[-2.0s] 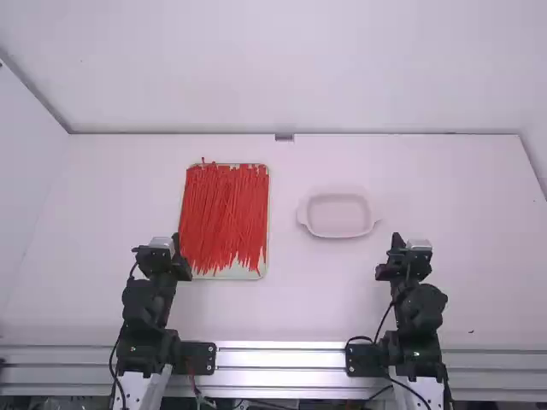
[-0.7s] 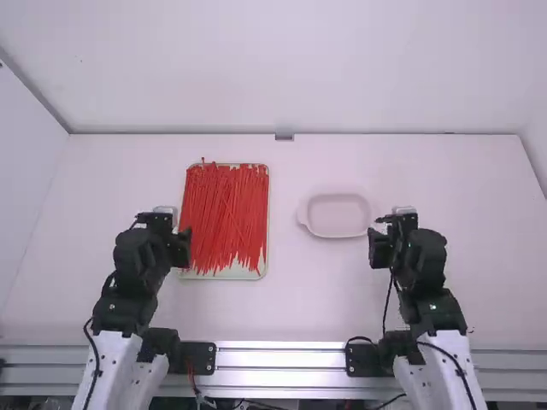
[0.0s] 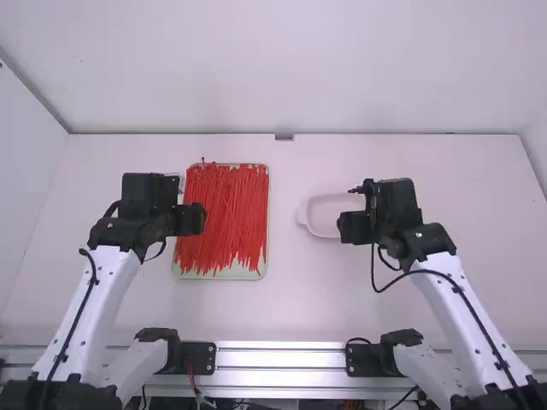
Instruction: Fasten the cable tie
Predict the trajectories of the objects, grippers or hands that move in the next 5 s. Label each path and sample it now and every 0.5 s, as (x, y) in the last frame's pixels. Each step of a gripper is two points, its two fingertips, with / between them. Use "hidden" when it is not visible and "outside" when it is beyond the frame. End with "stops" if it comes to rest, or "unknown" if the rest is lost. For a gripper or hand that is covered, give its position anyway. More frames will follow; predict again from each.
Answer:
robot's left gripper: (175, 216)/(206, 215) (177, 205)/(211, 203) (176, 177)/(212, 175) (189, 160)/(221, 157) (209, 157)/(229, 157) (216, 160)/(231, 160) (218, 167)/(231, 167) (218, 169)/(231, 169) stops
robot's right gripper: (337, 222)/(369, 219) (320, 223)/(355, 219) (320, 224)/(356, 218) (323, 227)/(359, 221) stops

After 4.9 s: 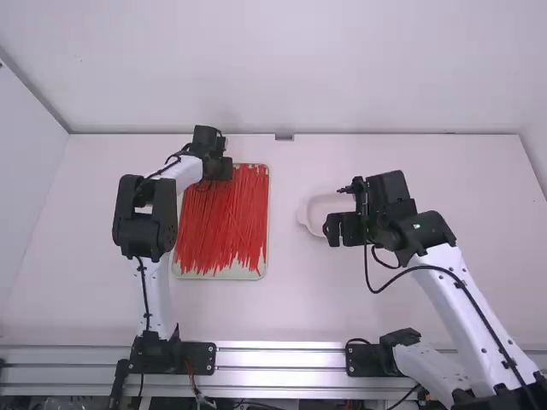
robot's left gripper: (220, 170)/(229, 170) (221, 169)/(229, 169) (221, 171)/(229, 171) (223, 171)/(226, 171) (220, 172)/(224, 172) (221, 172)/(224, 172) (220, 172)/(225, 172) (222, 173)/(223, 173) (221, 168)/(221, 168) (213, 151)/(220, 151) (218, 171)/(226, 171)

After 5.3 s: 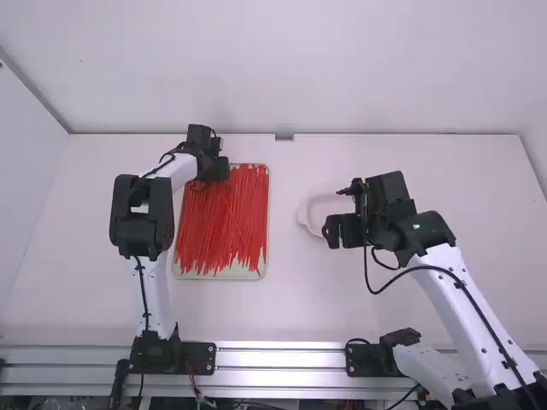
red cable tie: (208, 211) (208, 211) (208, 211) (208, 211) (208, 211) (208, 211) (208, 211) (208, 207) (208, 195) (209, 184) (207, 190)
robot's left gripper: (220, 173)/(228, 172) (221, 176)/(226, 175) (221, 177)/(227, 177) (222, 180)/(225, 180) (220, 175)/(225, 175) (219, 177)/(225, 177) (219, 179)/(222, 178) (221, 177)/(221, 177) (212, 145)/(212, 145) (200, 131)/(201, 131) (198, 121)/(199, 121)

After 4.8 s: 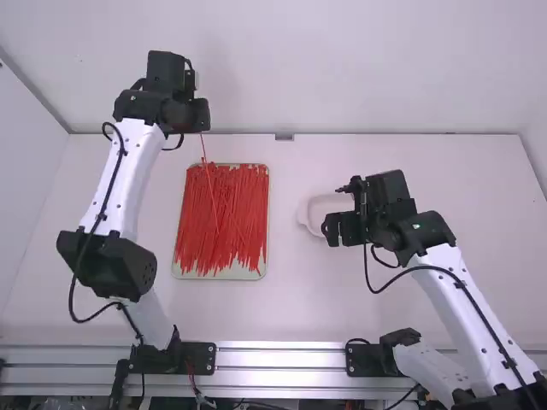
red cable tie: (209, 178) (203, 209) (220, 226) (242, 201) (265, 191) (284, 191) (289, 186) (298, 181) (312, 181) stops
robot's left gripper: (200, 119)/(200, 119) (196, 141)/(196, 140) (221, 160)/(222, 160) (247, 142)/(248, 143) (269, 127)/(269, 127) (296, 134)/(296, 135) (300, 131)/(300, 131) (300, 120)/(302, 132) (298, 110)/(310, 139) (309, 120)/(310, 151) (312, 127)/(309, 148)
robot's right gripper: (322, 227)/(358, 222) (317, 222)/(351, 215) (301, 211)/(330, 199) (292, 196)/(315, 175) (301, 189)/(313, 155) (291, 197)/(297, 156) (289, 171)/(290, 160) (294, 165)/(294, 165) (318, 162)/(318, 162) (313, 167)/(313, 167) (313, 165)/(313, 165)

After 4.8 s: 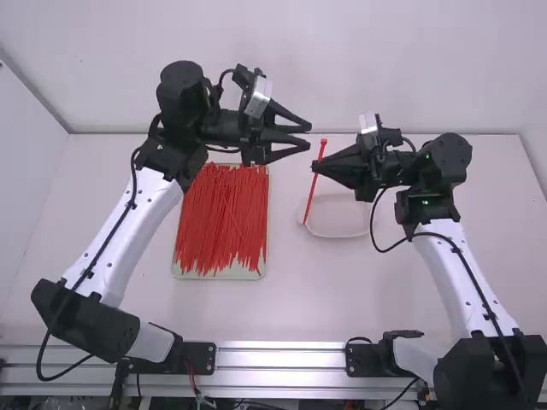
red cable tie: (315, 181) (314, 180) (313, 178) (307, 169) (298, 160) (295, 169) (292, 178) (289, 179) (285, 176) (283, 175) (288, 177)
robot's left gripper: (311, 128)/(309, 145) (317, 132)/(315, 149) (324, 143)/(323, 150) (325, 142)/(325, 142) (292, 109)/(292, 109) (271, 102)/(271, 102) (282, 116)/(282, 116) (287, 121)/(287, 121) (276, 122)/(276, 122) (277, 123)/(277, 123) (285, 127)/(285, 127)
robot's right gripper: (313, 166)/(313, 166) (312, 165)/(312, 165) (311, 165)/(311, 165) (312, 169)/(311, 159) (318, 193)/(315, 151) (302, 215)/(296, 166) (309, 213)/(308, 165) (297, 215)/(295, 181) (289, 216)/(287, 195) (289, 212)/(289, 201) (290, 207)/(290, 204)

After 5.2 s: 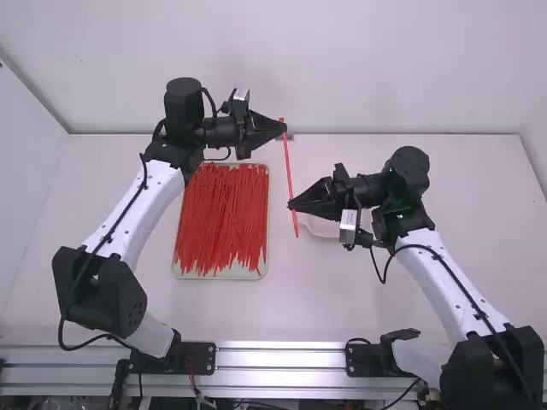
red cable tie: (290, 178) (291, 179) (287, 173) (287, 167) (287, 161) (296, 151) (294, 158) (290, 172) (290, 173) (292, 169) (294, 166)
robot's left gripper: (285, 127)/(285, 127) (284, 125)/(284, 125) (282, 124)/(282, 124) (283, 135)/(283, 135) (283, 136)/(283, 136) (284, 119)/(284, 119) (284, 117)/(284, 117) (295, 146)/(295, 146) (291, 143)/(291, 143) (292, 144)/(292, 144) (301, 145)/(301, 145)
robot's right gripper: (290, 206)/(290, 206) (290, 207)/(290, 205) (288, 207)/(288, 207) (287, 201)/(287, 201) (291, 177)/(291, 177) (308, 146)/(308, 146) (303, 163)/(303, 163) (281, 183)/(281, 183) (284, 179)/(284, 179) (285, 175)/(285, 175) (286, 172)/(286, 172)

